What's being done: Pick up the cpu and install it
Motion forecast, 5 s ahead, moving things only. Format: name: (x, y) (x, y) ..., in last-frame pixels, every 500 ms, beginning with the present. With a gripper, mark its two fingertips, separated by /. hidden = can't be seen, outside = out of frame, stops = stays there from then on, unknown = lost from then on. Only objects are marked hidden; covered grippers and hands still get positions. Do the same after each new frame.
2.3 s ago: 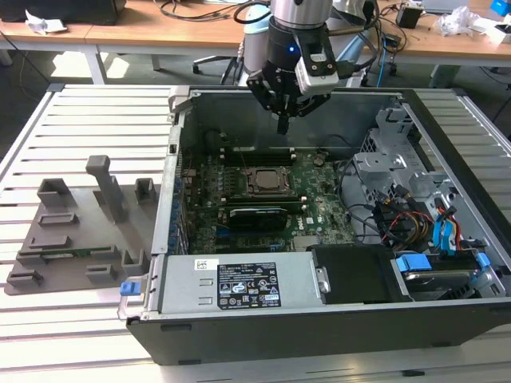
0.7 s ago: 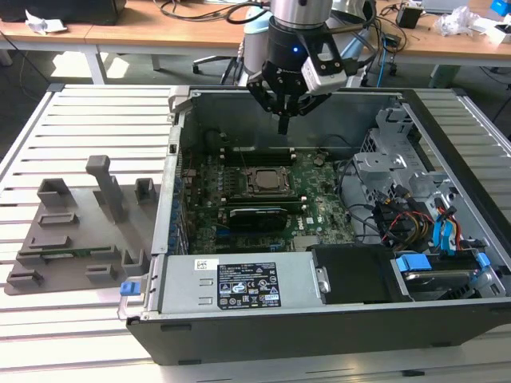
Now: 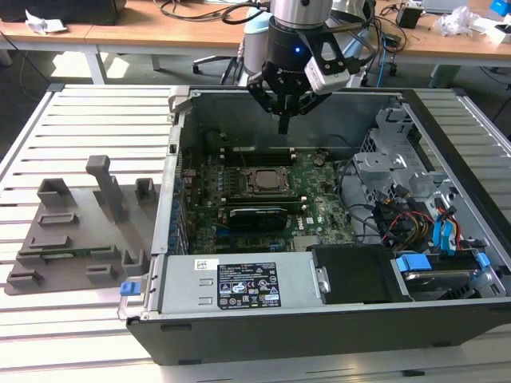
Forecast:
gripper: (282, 133)/(282, 133) (282, 133)/(282, 133) (282, 133)/(282, 133) (283, 133)/(282, 133) (283, 133)/(282, 133) (283, 133)/(282, 133) (282, 133)/(282, 133) (283, 132)/(282, 133) (281, 133)/(281, 133) (275, 133)/(275, 133) (269, 133)/(269, 133)

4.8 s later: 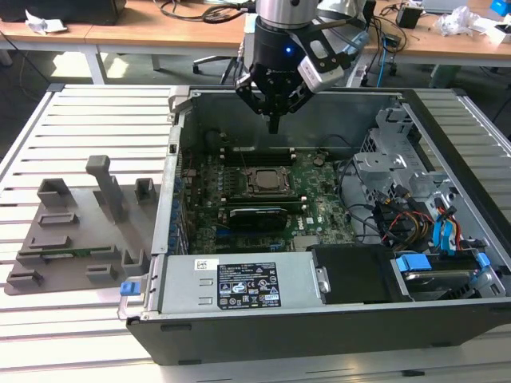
gripper: (271, 133)/(271, 133) (267, 133)/(267, 133) (265, 133)/(265, 133) (261, 133)/(261, 133) (259, 133)/(258, 133) (256, 133)/(256, 133) (253, 133)/(252, 133) (251, 133)/(250, 133) (249, 133)/(249, 133) stops

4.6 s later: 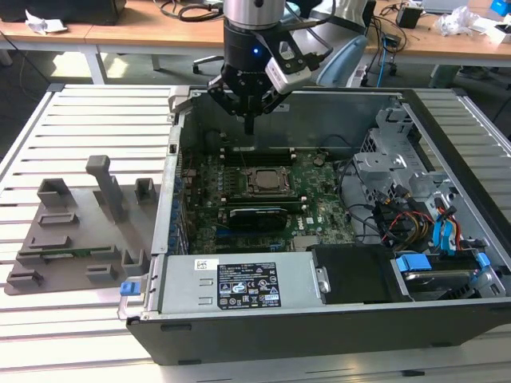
gripper: (248, 135)/(248, 135) (247, 137)/(247, 137) (247, 139)/(246, 139) (245, 140)/(244, 140) (240, 142)/(240, 142) (236, 142)/(236, 142) (233, 141)/(233, 141) (231, 142)/(231, 142) (231, 144)/(231, 144) (235, 144)/(234, 144) (240, 145)/(240, 145)

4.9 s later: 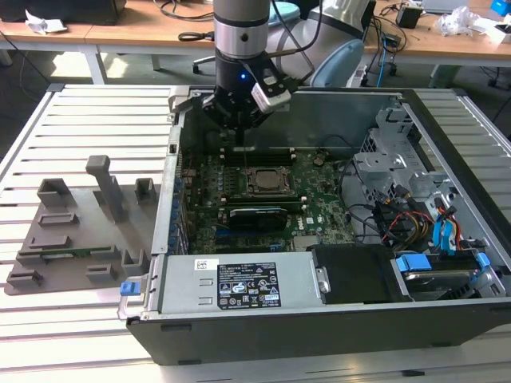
metal CPU socket lever: (245, 156) (249, 157) (253, 158) (257, 159) (261, 159) stops
gripper: (240, 145)/(239, 145) (245, 144)/(245, 145) (249, 144)/(249, 144) (254, 144)/(254, 144) (254, 144)/(254, 144) (255, 144)/(254, 144) (254, 146)/(254, 147) (254, 150)/(254, 150) (254, 153)/(254, 153) (255, 157)/(254, 157) (255, 159)/(255, 159)

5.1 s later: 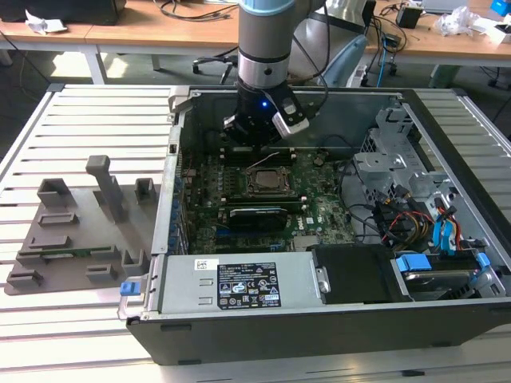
gripper: (256, 159)/(255, 159) (257, 160)/(257, 160) (259, 160)/(258, 160) (260, 162)/(260, 162) (262, 163)/(262, 163) (264, 164)/(264, 164) (266, 164)/(265, 165) (268, 165)/(267, 165) (269, 165)/(269, 165) stops

